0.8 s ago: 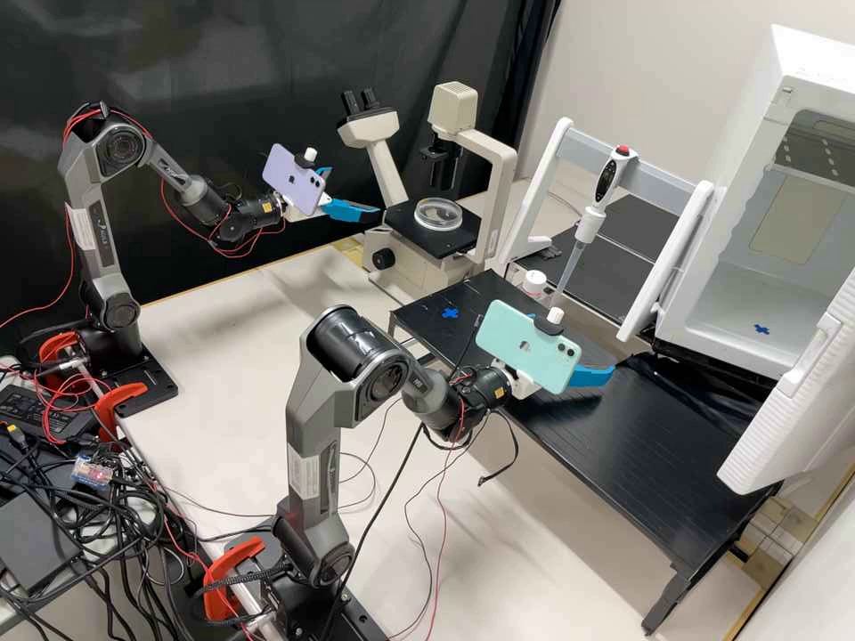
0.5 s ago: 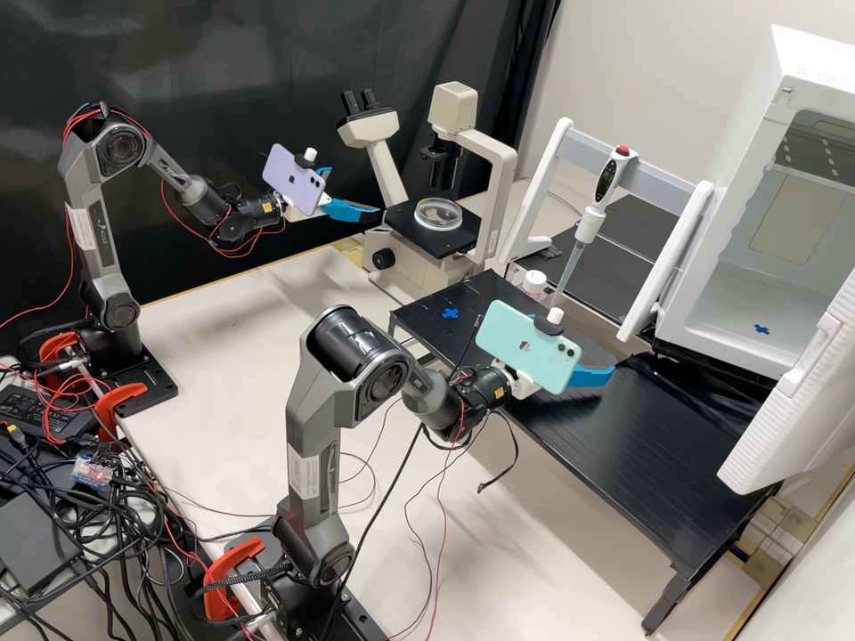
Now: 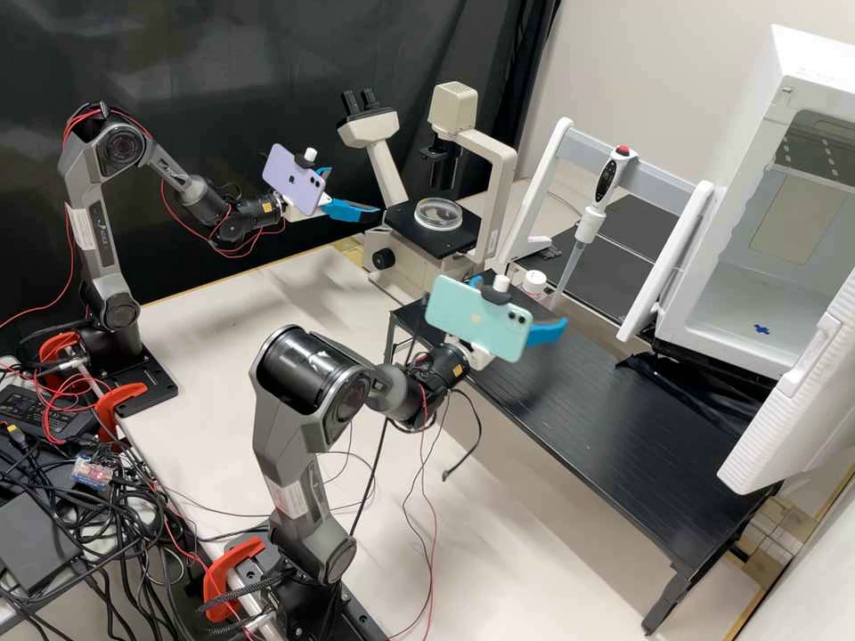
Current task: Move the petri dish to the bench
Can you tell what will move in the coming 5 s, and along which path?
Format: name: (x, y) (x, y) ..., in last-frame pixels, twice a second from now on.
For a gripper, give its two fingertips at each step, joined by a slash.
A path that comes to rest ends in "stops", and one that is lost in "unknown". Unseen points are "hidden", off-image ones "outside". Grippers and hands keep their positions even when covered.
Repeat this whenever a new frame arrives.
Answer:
robot's right gripper: (564, 322)/(489, 282) (496, 235)/(416, 220) (463, 208)/(387, 198) (463, 201)/(392, 185) (472, 224)/(408, 205) (463, 226)/(422, 214) (463, 234)/(422, 221) (464, 238)/(423, 226) (468, 242)/(427, 228) (487, 246)/(441, 231) (489, 291)/(441, 273)

